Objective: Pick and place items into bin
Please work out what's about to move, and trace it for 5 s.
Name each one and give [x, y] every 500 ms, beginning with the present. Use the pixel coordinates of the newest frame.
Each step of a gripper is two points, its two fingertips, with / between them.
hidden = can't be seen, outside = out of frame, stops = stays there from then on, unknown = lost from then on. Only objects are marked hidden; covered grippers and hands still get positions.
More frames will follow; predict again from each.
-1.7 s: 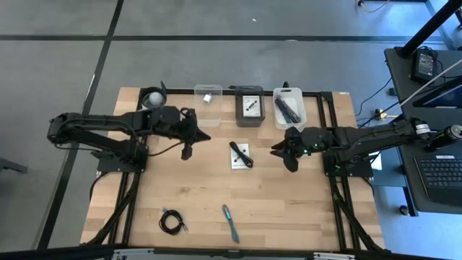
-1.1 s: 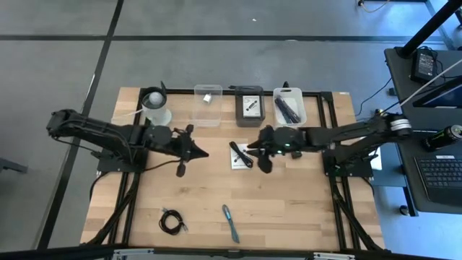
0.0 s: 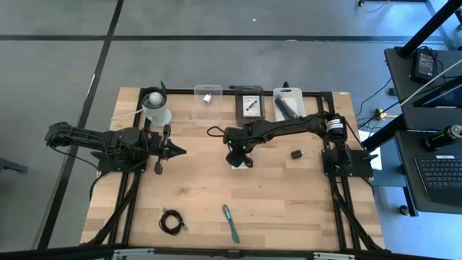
bundled black cable: [241, 155] [242, 152] [244, 145] [272, 119] [289, 107] stops
robot's left gripper: [187, 152]/[187, 152] [187, 153]/[187, 153] [187, 152]/[187, 152] [187, 151]/[187, 151] [187, 141]/[187, 141] [187, 138]/[187, 138] stops
robot's right gripper: [238, 154]/[241, 151] [239, 156]/[242, 153] [234, 148]/[235, 146] [260, 116]/[261, 115] [287, 97]/[288, 96] [287, 105]/[288, 105] [284, 106]/[287, 104] [286, 103]/[289, 102] [286, 102]/[291, 99] [289, 97]/[294, 93] [294, 109]/[296, 101]

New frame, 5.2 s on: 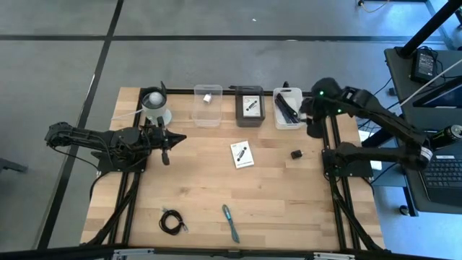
small black charger: [296, 155] [296, 155] [296, 155] [296, 155] [296, 155] hidden [256, 124] [219, 87] hidden hidden hidden
robot's right gripper: [299, 122]/[300, 113] [300, 131]/[299, 122] [307, 147]/[305, 135] [302, 160]/[299, 148] [300, 160]/[297, 150] [295, 159]/[293, 153] [262, 139]/[262, 132] [217, 86]/[219, 79] [208, 109]/[209, 104] stops

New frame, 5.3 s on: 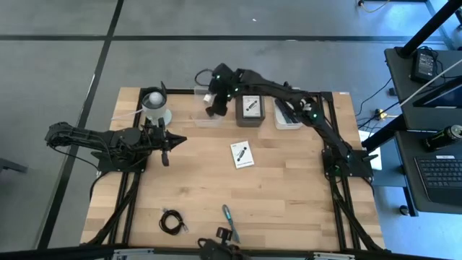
coiled black cable: [172, 222] [172, 222] [172, 222] [172, 222] [172, 222] [172, 222] [172, 222] hidden hidden [196, 210] [221, 165]
robot's left gripper: [187, 139]/[187, 139] [188, 141]/[188, 141] [189, 143]/[189, 143] [189, 148]/[189, 148] [196, 152]/[196, 152] [190, 185]/[190, 185] [174, 211]/[174, 212] [174, 208]/[174, 215] [177, 213]/[177, 218] [194, 206]/[194, 206] [216, 157]/[217, 157]
robot's right gripper: [214, 104]/[215, 100] [226, 107]/[226, 107] [208, 127]/[208, 127] [220, 150]/[220, 150] [264, 155]/[264, 155] [277, 161]/[277, 161] stops

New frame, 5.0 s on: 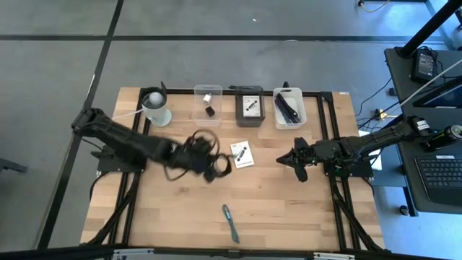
coiled black cable: [221, 165] [246, 108] [264, 95] [269, 91] [272, 94] [273, 95] [280, 98] [287, 101] [289, 104] [288, 108] [286, 112]
robot's left gripper: [216, 157]/[217, 157] [241, 104]/[241, 105] [262, 87]/[262, 87] [265, 86]/[265, 86] [266, 90]/[266, 90] [268, 90]/[268, 91] [268, 85]/[270, 88] [254, 71]/[257, 75] [248, 77]/[249, 80] [246, 79]/[247, 81] [244, 83]/[244, 84]
robot's right gripper: [277, 161]/[277, 161] [276, 135]/[277, 135] [277, 110]/[280, 108] [267, 102]/[274, 96] [271, 99]/[278, 96] [275, 97]/[276, 97] [282, 95]/[283, 95] [295, 100]/[295, 100] [290, 109]/[290, 108] [286, 112]/[287, 112] [284, 108]/[288, 105]

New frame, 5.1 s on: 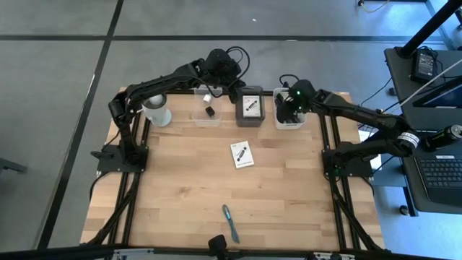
robot's left gripper: [245, 84]/[245, 85] [246, 100]/[246, 100] [251, 132]/[251, 132] [231, 158]/[231, 158] [227, 149]/[227, 149] [227, 149]/[229, 150] [231, 154]/[234, 154] [229, 148]/[232, 149] [231, 150]/[234, 151] [229, 153]/[232, 153] [227, 154]/[230, 154]
robot's right gripper: [284, 106]/[289, 103] [299, 105]/[303, 103] [287, 128]/[288, 126] [275, 138]/[275, 137] [252, 148]/[252, 147] [250, 154]/[250, 153] [249, 155]/[252, 153] [249, 152]/[253, 151] [249, 151]/[253, 149] [250, 152]/[254, 151] [246, 158]/[250, 157]

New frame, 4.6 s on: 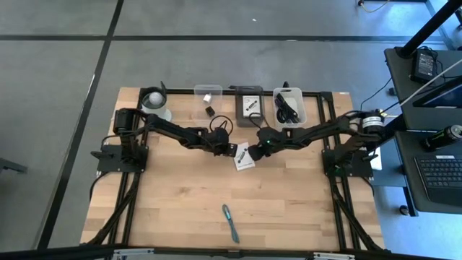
white printed booklet: [243, 157] [241, 158] [242, 149] [243, 141] [244, 132] [255, 99] [252, 102] [250, 104] stops
robot's left gripper: [229, 153]/[231, 154] [226, 154]/[229, 154] [228, 153]/[231, 154] [228, 144]/[230, 145] [217, 123]/[220, 126] [211, 125]/[212, 128] [207, 122]/[208, 124] stops
robot's right gripper: [250, 155]/[254, 154] [244, 160]/[248, 158] [242, 156]/[244, 155] [242, 153]/[243, 153] [248, 133]/[249, 133] [259, 100]/[260, 100] [253, 101]/[254, 101] [252, 100]/[255, 100] [252, 100]/[255, 100] [259, 88]/[262, 88] [271, 96]/[274, 95]

